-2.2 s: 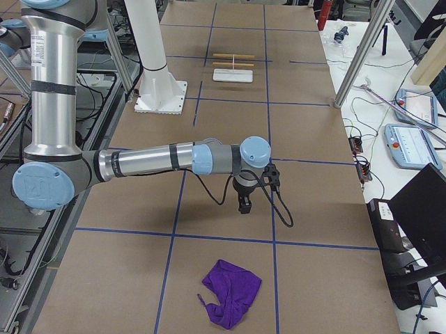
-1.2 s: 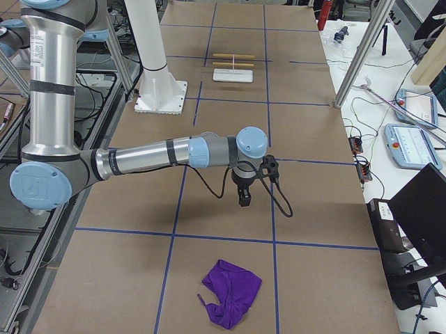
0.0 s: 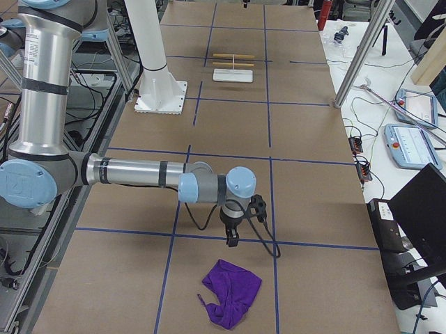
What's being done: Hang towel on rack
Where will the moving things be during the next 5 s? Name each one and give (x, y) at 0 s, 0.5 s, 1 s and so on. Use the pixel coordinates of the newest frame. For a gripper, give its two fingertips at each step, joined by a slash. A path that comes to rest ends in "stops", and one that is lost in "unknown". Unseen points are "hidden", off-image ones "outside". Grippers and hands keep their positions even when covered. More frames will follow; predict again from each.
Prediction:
purple towel: (231, 292) (231, 292) (231, 292) (231, 292) (231, 292) (231, 292) (231, 292) (231, 293) (231, 294) (244, 265) (262, 226)
robot's right gripper: (224, 228)/(228, 251) (225, 272)/(228, 296) (221, 299)/(221, 324) (215, 309)/(214, 333) (220, 310)/outside (222, 307)/(221, 330) (223, 305)/(223, 324) (224, 313)/(224, 314) (233, 308)/(233, 308) (252, 275)/(252, 275) (272, 206)/(272, 207)

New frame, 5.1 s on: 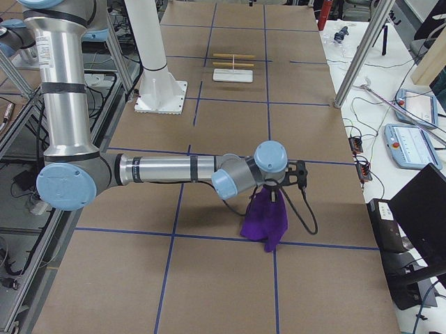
purple towel: (266, 219) (260, 173) (254, 126) (249, 90) (246, 85) (243, 79) (240, 75) stops
robot's left gripper: (253, 3)/(249, 8) (259, 4)/(256, 8) (258, 17)/(259, 18) (252, 38)/(257, 38) (249, 45)/(256, 45) (244, 50)/(252, 51) (239, 55)/(247, 56) (240, 58)/(242, 58) (241, 58)/(241, 58) (241, 57)/(241, 57) (235, 52)/(236, 52)
robot's right gripper: (273, 191)/(273, 191) (268, 116)/(268, 116) (256, 73)/(256, 73) (245, 56)/(245, 57) (239, 50)/(239, 50) (239, 48)/(239, 48) (239, 48)/(239, 48) (239, 48)/(239, 48) (239, 47)/(239, 49) (238, 42)/(236, 56) (233, 50)/(232, 68)

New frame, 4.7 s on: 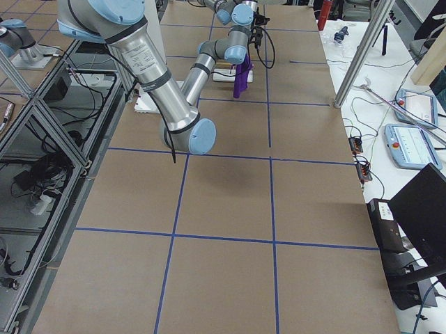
purple towel: (242, 74) (239, 71) (236, 69) (234, 67) stops
robot's left gripper: (240, 56)/(240, 56) (232, 49)/(232, 49) (231, 45)/(231, 45) (233, 42)/(233, 42) (234, 44)/(234, 44) (239, 42)/(233, 43) (253, 29)/(247, 32) (260, 11)/(253, 15) outside/(253, 2) outside outside
robot's right gripper: (235, 43)/(234, 60) (234, 52)/(232, 71) (236, 57)/(234, 75) (238, 61)/(236, 79) (237, 62)/(236, 80) (238, 66)/(236, 85) (243, 95)/(242, 115) (249, 147)/(251, 168) (249, 196)/(255, 218) (249, 209)/(256, 233) (254, 209)/(261, 232)

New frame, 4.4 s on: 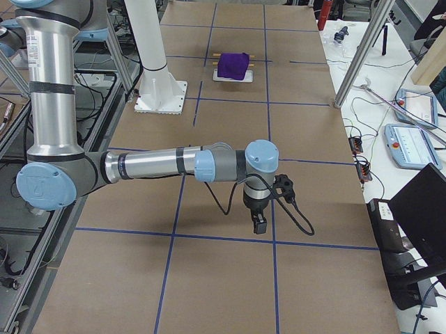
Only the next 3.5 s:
robot's left gripper: outside outside outside outside outside/(244, 2) stops
robot's right gripper: (250, 208)/(257, 231) (253, 210)/(261, 234) (253, 210)/(259, 234) (252, 217)/(258, 241) (251, 219)/(257, 243) (249, 220)/(255, 244) (249, 219)/(254, 243) (250, 216)/(256, 240)

